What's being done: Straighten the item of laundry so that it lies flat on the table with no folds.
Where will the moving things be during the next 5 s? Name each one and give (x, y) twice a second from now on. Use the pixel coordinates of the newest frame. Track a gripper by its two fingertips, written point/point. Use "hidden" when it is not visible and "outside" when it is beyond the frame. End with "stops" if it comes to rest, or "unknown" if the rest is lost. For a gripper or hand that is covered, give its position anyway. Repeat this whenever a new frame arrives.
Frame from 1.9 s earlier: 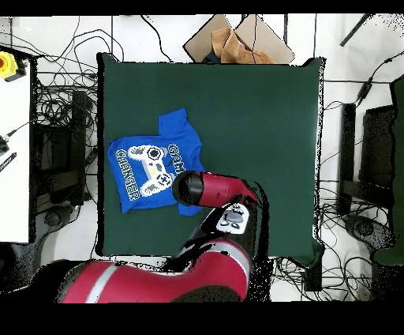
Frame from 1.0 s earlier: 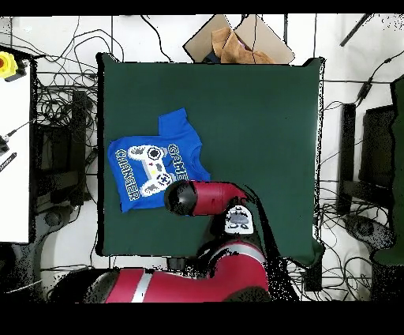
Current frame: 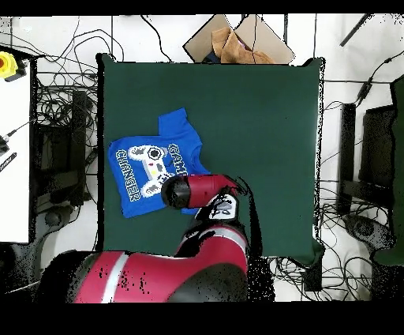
gripper: (201, 191)/(201, 191) (200, 205)/(200, 205) (193, 233)/(193, 233) (192, 239)/(192, 239) (198, 223)/(198, 223) (207, 205)/(207, 205) (196, 202)/(196, 202) (193, 206)/(193, 206) stops

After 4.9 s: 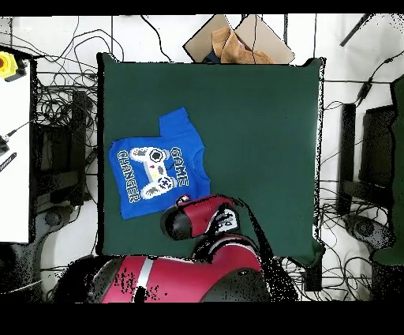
blue printed T-shirt: (164, 171) (165, 171) (168, 174) (177, 182) (187, 191) (195, 198) (203, 205) (206, 207) stops
gripper: (194, 206)/(194, 206) (196, 206)/(196, 206) (197, 207)/(197, 207) (213, 216)/(213, 216) (222, 223)/(222, 223) (229, 229)/(229, 229) (239, 238)/(239, 238) (250, 249)/(250, 249) (250, 242)/(250, 242) (236, 235)/(236, 235) (228, 219)/(228, 219)

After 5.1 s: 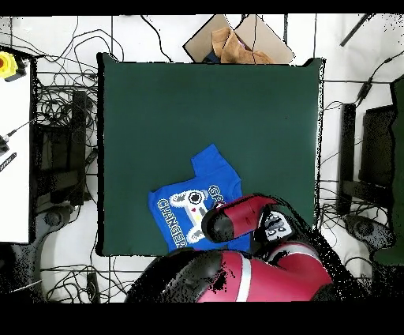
blue printed T-shirt: (206, 207) (206, 207) (206, 207) (206, 207) (206, 207) (206, 207) (206, 207) (206, 207) (206, 207) (206, 206) (216, 196)
gripper: (229, 214)/(229, 214) (230, 214)/(230, 214) (230, 214)/(230, 214) (230, 214)/(230, 214) (238, 213)/(238, 213) (243, 205)/(243, 205) (229, 181)/(229, 181) (224, 172)/(224, 172) (225, 171)/(225, 171) (228, 169)/(228, 169) (240, 160)/(240, 160)

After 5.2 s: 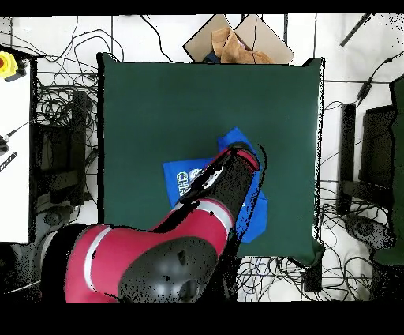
blue printed T-shirt: (220, 191) (228, 185) stops
gripper: (251, 154)/(251, 154) (270, 154)/(270, 154) (274, 175)/(274, 175) (259, 181)/(259, 181) (244, 170)/(244, 170) (255, 160)/(255, 160) (276, 140)/(276, 140) (277, 129)/(277, 129) (271, 140)/(271, 140) (275, 138)/(275, 138) (280, 130)/(280, 130)

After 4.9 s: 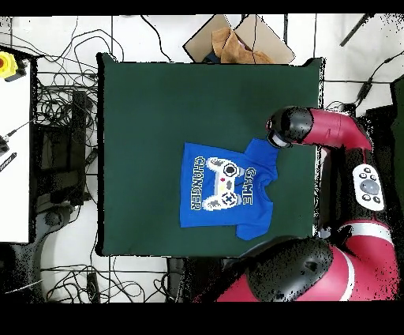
gripper: (279, 131)/(279, 131) (281, 128)/(281, 128) (280, 129)/(280, 129) (273, 139)/(273, 139) (262, 142)/(262, 142) (258, 141)/(258, 141) (258, 140)/(258, 140) (260, 134)/(260, 134) (257, 125)/(257, 125) (260, 146)/(260, 146) (278, 130)/(278, 130)

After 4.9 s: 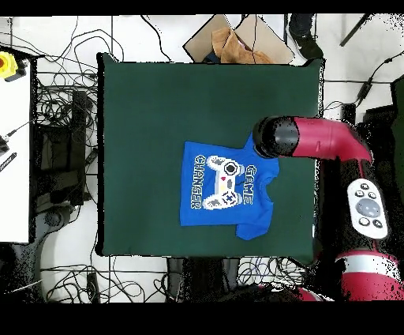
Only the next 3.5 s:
gripper: (274, 134)/(274, 134) (280, 132)/(280, 132) (275, 141)/(275, 141) (285, 148)/(285, 148) (288, 148)/(288, 148) (289, 148)/(289, 148) (304, 143)/(304, 143) (305, 143)/(305, 143)

